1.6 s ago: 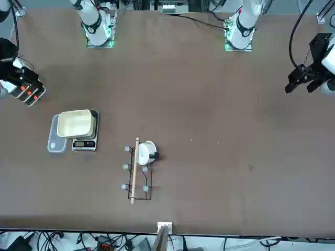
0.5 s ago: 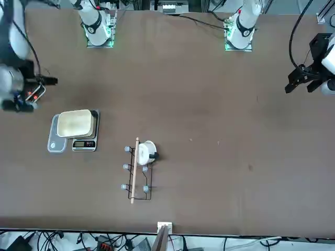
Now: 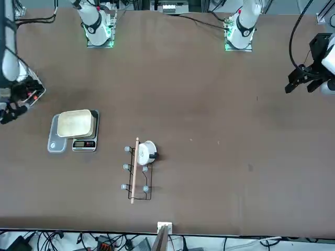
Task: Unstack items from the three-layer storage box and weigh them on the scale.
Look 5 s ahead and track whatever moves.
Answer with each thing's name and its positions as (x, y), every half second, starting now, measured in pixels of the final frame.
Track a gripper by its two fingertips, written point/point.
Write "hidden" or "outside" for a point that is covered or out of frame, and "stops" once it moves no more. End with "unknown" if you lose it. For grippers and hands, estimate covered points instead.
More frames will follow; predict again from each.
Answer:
top translucent drawer with orange handle: hidden hidden (18, 81) (18, 81) (18, 81) (18, 81) (18, 81) (20, 83) (26, 92) (27, 93) (28, 95)
left gripper: (41, 86)/(30, 91) (35, 84)/(26, 89) (29, 82)/(21, 88) (28, 83)/(21, 88) (28, 84)/(21, 88) (26, 86)/(22, 88) (25, 86)/(22, 88) (27, 89)/(24, 91) (33, 98)/(30, 100) (37, 95)/(31, 99) (41, 93)/(32, 97)

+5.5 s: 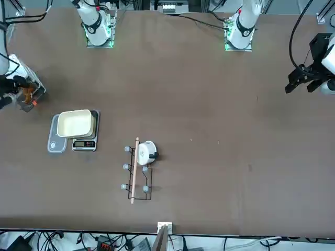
brown fried chicken piece: (28, 93) (28, 93) (28, 93) (28, 93) (28, 94) (26, 96) (38, 102) (66, 114) (78, 122) (83, 124) (83, 124)
left gripper: (29, 82)/(24, 86) (29, 84)/(23, 89) (33, 89)/(25, 94) (32, 92)/(26, 95) (31, 92)/(26, 95) (29, 94)/(25, 98) (42, 102)/(39, 106) (72, 117)/(70, 119) (80, 122)/(78, 125) (69, 115)/(67, 118) (48, 105)/(45, 108)

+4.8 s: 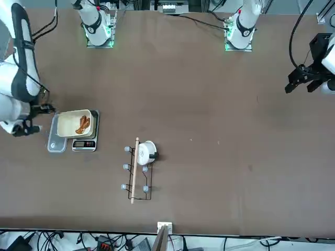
top translucent drawer with orange handle: hidden (29, 96) (28, 95) (21, 86) (19, 82) (18, 81) (18, 81) (18, 81) hidden hidden hidden
left gripper: (55, 108)/(54, 111) (40, 101)/(37, 106) (39, 102)/(36, 106) (31, 96)/(28, 99) (27, 90)/(25, 93) (26, 88)/(23, 92) (25, 87)/(22, 90) (25, 90)/(22, 94) (33, 96)/(28, 100) (33, 94)/(27, 98) (33, 92)/(27, 97)

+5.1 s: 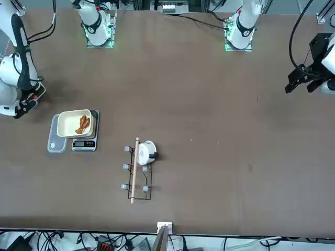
middle translucent drawer with orange handle: (24, 86) (25, 87) (25, 88) (26, 88) (30, 94) (34, 100) stops
left gripper: (33, 92)/(27, 96) (33, 93)/(28, 97) (33, 94)/(28, 97) (32, 95)/(29, 97) (37, 100)/(34, 103) (41, 106)/(38, 109) (43, 97)/(35, 103) (30, 93)/(22, 99) (33, 93)/(25, 100) (36, 94)/(28, 100) (38, 95)/(30, 100)

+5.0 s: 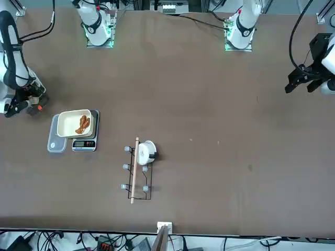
middle translucent drawer with orange handle: (34, 100) (34, 100) (34, 100) hidden hidden (34, 100) (34, 100) (33, 99) (27, 90) (24, 87) (24, 86)
small white dumpling: (34, 99) (31, 98) (34, 103) (68, 120) (73, 123) (73, 129) (69, 131) stops
left gripper: (38, 95)/(30, 100) (35, 93)/(27, 99) (39, 98)/(30, 102) (74, 113)/(67, 117) (72, 112)/(66, 116) (55, 103)/(48, 107) (43, 96)/(37, 101) (43, 100)/(38, 104) (36, 94)/(31, 98) (35, 92)/(30, 96) (38, 93)/(32, 97)

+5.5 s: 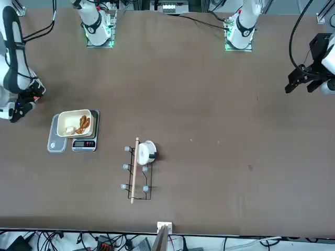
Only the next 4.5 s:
bottom translucent drawer with orange handle: (30, 92) (30, 92) (30, 92) (30, 92) (31, 92) (31, 93) (33, 95) (36, 100) (38, 103) (39, 104)
left gripper: (41, 93)/(34, 98) (42, 99)/(33, 104) (39, 96)/(32, 100) (37, 96)/(34, 99) (38, 97)/(35, 100) (38, 98)/(35, 100) (40, 100)/(36, 102) (43, 105)/(40, 108) (45, 109)/(42, 111) (46, 109)/(42, 112)

